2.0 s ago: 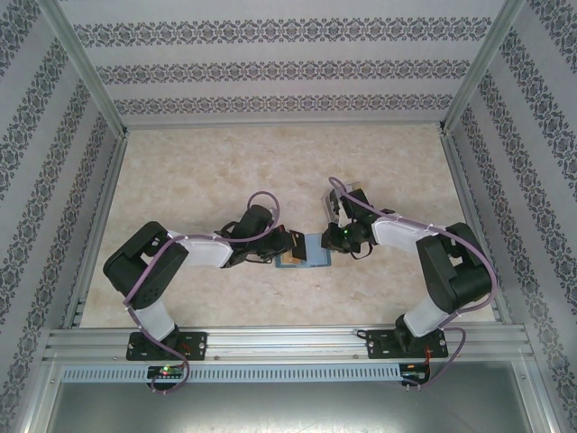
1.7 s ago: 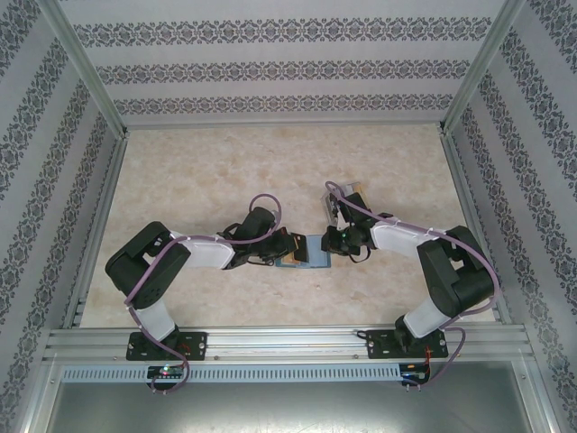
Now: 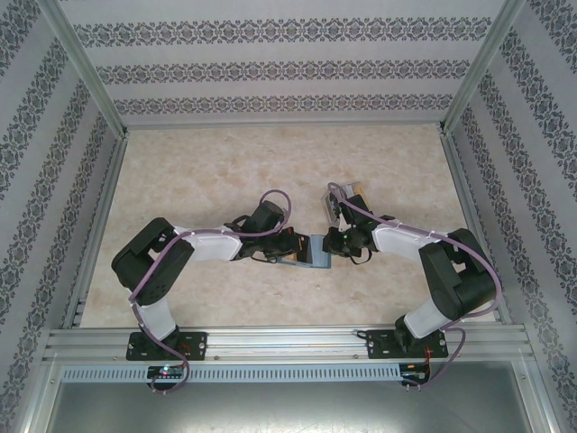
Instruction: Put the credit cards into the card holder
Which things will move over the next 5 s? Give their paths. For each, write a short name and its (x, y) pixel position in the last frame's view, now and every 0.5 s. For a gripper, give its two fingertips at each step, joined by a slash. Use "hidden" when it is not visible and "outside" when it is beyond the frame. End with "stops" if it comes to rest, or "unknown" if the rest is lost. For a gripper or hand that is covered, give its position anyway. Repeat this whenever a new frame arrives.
robot's left gripper: (299, 249)/(299, 249) (298, 251)/(298, 251) (299, 250)/(299, 250) (299, 251)/(299, 251) (298, 251)/(298, 250) (298, 251)/(299, 251) (300, 251)/(301, 251) (302, 253)/(303, 252) (307, 254)/(310, 252) (302, 254)/(312, 251) (306, 255)/(319, 254)

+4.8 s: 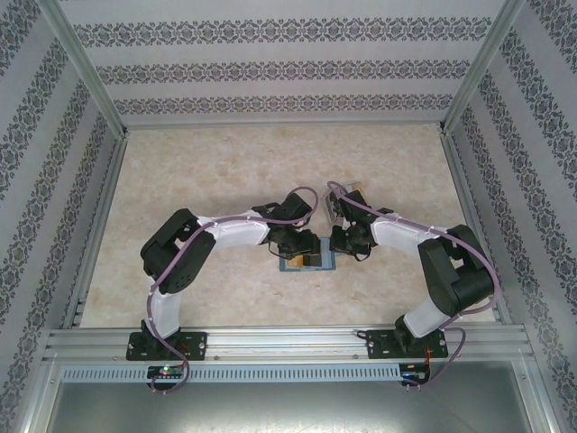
robot's left gripper: (306, 255)/(317, 254) (306, 255)/(320, 255) (304, 257)/(320, 257) (301, 254)/(320, 253) (297, 252)/(319, 252) (297, 253)/(316, 252) (300, 254)/(315, 254) (303, 255)/(314, 254) (298, 251)/(316, 250) (281, 236)/(303, 233) (263, 239)/(285, 233)
robot's right gripper: (334, 249)/(338, 250) (334, 249)/(338, 249) (332, 247)/(334, 248) (331, 247)/(334, 248) (330, 247)/(332, 248) (329, 248)/(331, 248) (329, 248)/(331, 248) (329, 248)/(332, 248) (338, 239)/(348, 241) (344, 198)/(352, 199) (343, 194)/(352, 193)

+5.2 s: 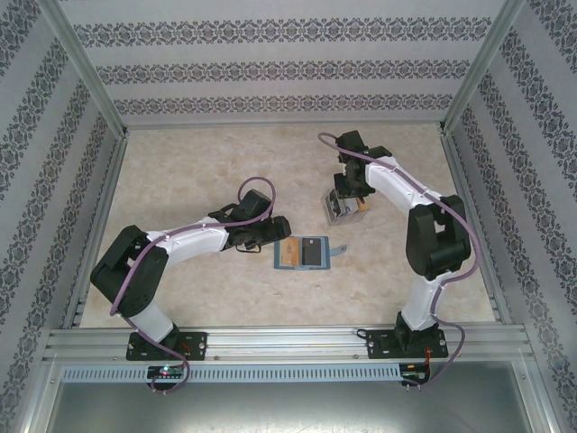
plain black credit card: (311, 252) (311, 252) (311, 252) (311, 252) (311, 252) (311, 252) (311, 252) (308, 251) (305, 250) (302, 248) (292, 250)
white patterned credit card: hidden hidden hidden hidden (348, 207) (342, 222) (331, 241) (324, 244) (317, 243) (310, 242) (315, 239)
clear tray of cards: (346, 203) (348, 203) (349, 203) (352, 202) (359, 201) stops
robot's left gripper: (264, 238)/(286, 231) (263, 238)/(287, 231) (264, 239)/(288, 231) (264, 239)/(288, 231) (264, 239)/(289, 232) (264, 242)/(288, 234) (267, 249)/(285, 242) (271, 251)/(282, 247) (273, 251)/(281, 248) (277, 249)/(283, 247) (270, 247)/(279, 243)
robot's right gripper: (345, 193)/(355, 192) (346, 198)/(356, 195) (350, 196)/(358, 193) (353, 195)/(357, 193) (356, 190)/(356, 190) (350, 209)/(350, 209) (333, 240)/(333, 240) (327, 241)/(327, 241) (322, 237)/(322, 237) (317, 235)/(317, 235) (326, 236)/(327, 236)

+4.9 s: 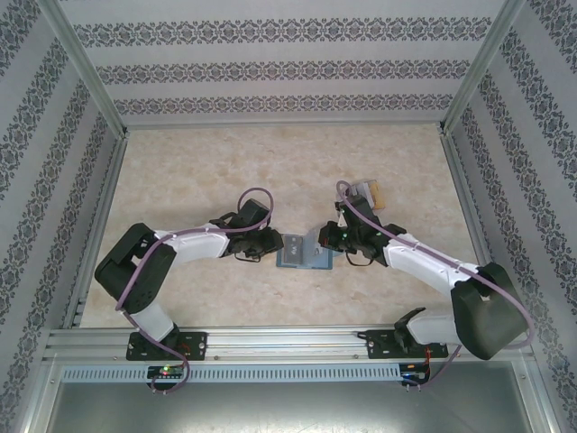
white patterned credit card: (314, 241) (322, 232) (307, 249) (300, 250) (297, 250) stops
robot's left gripper: (272, 249)/(280, 246) (269, 248)/(281, 244) (274, 251)/(285, 246) (276, 251)/(283, 249) (276, 251)/(284, 249) (276, 251)/(284, 248) (276, 251)/(284, 248) (276, 251)/(284, 248) (280, 248)/(286, 246) (276, 246)/(288, 243) (277, 232)/(293, 228)
robot's right gripper: (321, 238)/(321, 238) (325, 230)/(326, 230) (314, 245)/(314, 245) (309, 250)/(309, 250) (299, 249)/(299, 249) (302, 245)/(310, 247) (299, 243)/(301, 244) (297, 244)/(299, 244) (313, 245)/(315, 245) (337, 215)/(346, 215) (360, 195)/(372, 194)

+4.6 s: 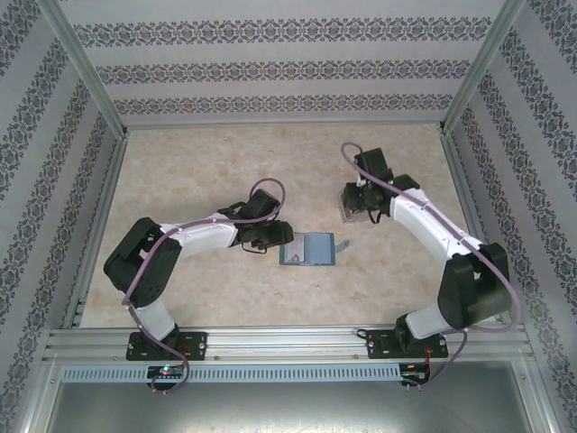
black printed credit card: (350, 200) (349, 202) (349, 204) (350, 205) (354, 204) (357, 200) (347, 199) (316, 208) (312, 219) (307, 230) (303, 240)
clear tray of cards: (361, 200) (361, 201) (362, 201) (363, 201) (367, 201) (373, 198) stops
robot's left gripper: (276, 242)/(290, 238) (276, 232)/(294, 228) (274, 231)/(293, 226) (274, 230)/(293, 225) (274, 230)/(293, 225) (274, 230)/(293, 225) (282, 227)/(301, 219) (303, 218)/(311, 211) (306, 214)/(307, 213) (301, 221)/(301, 221) (296, 240)/(297, 240)
robot's right gripper: (349, 199)/(359, 199) (356, 194)/(368, 193) (349, 199)/(360, 196) (353, 198)/(362, 195) (358, 196)/(363, 194) (361, 191)/(361, 191) (352, 195)/(352, 195) (325, 205)/(325, 205) (322, 209)/(322, 209) (322, 222)/(327, 226) (324, 242)/(327, 243)

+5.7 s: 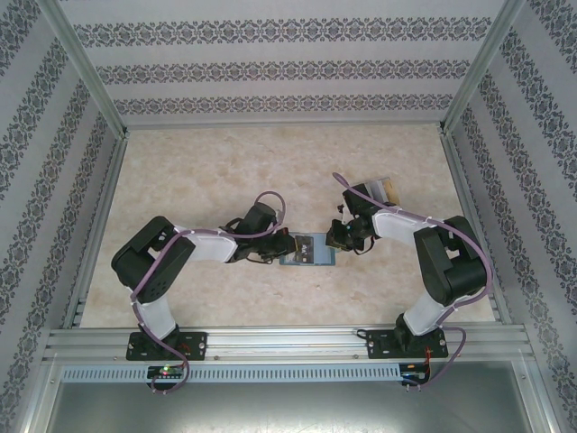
black printed credit card: (305, 249) (311, 247) (317, 247) stops
robot's left gripper: (296, 249)/(296, 249) (302, 246)/(302, 246) (310, 246)/(310, 246) (302, 245)/(313, 241) (296, 239)/(311, 235) (290, 231)/(307, 228) stops
robot's right gripper: (328, 245)/(331, 246) (328, 245)/(331, 246) (327, 244)/(331, 246) (337, 230)/(345, 233) (364, 201)/(374, 203) (377, 191)/(388, 192) (376, 193)/(388, 192) (381, 193)/(392, 191) (384, 193)/(393, 191) (386, 191)/(392, 191) (388, 186)/(390, 186)

